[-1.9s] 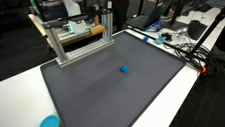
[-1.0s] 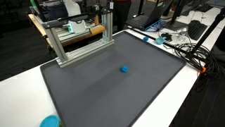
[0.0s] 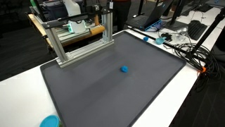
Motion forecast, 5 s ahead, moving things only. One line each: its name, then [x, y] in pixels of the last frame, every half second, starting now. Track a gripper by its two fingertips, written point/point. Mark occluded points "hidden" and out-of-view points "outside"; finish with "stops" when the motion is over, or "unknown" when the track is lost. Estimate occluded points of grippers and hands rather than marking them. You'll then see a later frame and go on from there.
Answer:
gripper: outside outside outside outside [90, 4]/[103, 2] [89, 7]/[101, 6] [88, 7]/[99, 5] [88, 6]/[100, 4] [89, 6]/[101, 4] stops

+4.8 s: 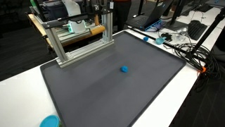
gripper: [91, 6]/[102, 5] [90, 7]/[103, 5] [89, 8]/[101, 6] [87, 10]/[98, 8] [88, 11]/[100, 8] [92, 12]/[99, 11] [89, 11]/[100, 9] [92, 11]/[99, 10] [89, 10]/[100, 9] [91, 10]/[99, 9] [90, 10]/[99, 9]

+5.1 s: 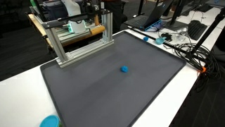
wooden roller with black grip block: [96, 21] [97, 21] [97, 20] [97, 20] [99, 20] [107, 20] [119, 32] [123, 36] [122, 36] [122, 37] [123, 42]
gripper: [91, 10]/[99, 9] [91, 10]/[99, 9] [89, 9]/[98, 8] [92, 9]/[97, 8] [92, 9]/[98, 8] [103, 2]/[109, 2] [117, 18]/[124, 18] [121, 24]/[128, 24] [119, 24]/[126, 23] [118, 23]/[127, 22] [118, 27]/[126, 26]

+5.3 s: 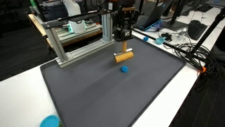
wooden roller with black grip block: [124, 46] [125, 52] [125, 53] [124, 54] [124, 55] [124, 56] stops
gripper: [121, 35]/[128, 34] [123, 43]/[130, 41] [123, 43]/[130, 41] [121, 45]/[128, 43] [121, 46]/[128, 45] [121, 47]/[128, 46] [120, 47]/[127, 46] [121, 48]/[128, 46] stops

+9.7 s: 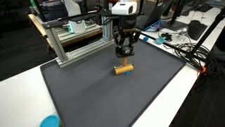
wooden roller with black grip block: [124, 60] [128, 67] [128, 54] [126, 56] [124, 58] [123, 58] [123, 58] [122, 58] [121, 57] [120, 55] [120, 50]
gripper: [122, 52]/[129, 51] [124, 58]/[132, 56] [125, 44]/[131, 42] [124, 47]/[130, 45] [122, 49]/[128, 47] [121, 49]/[127, 48] [120, 49]/[127, 48] [120, 49]/[126, 48] [119, 49]/[125, 47] [117, 47]/[123, 46] [121, 41]/[127, 39]

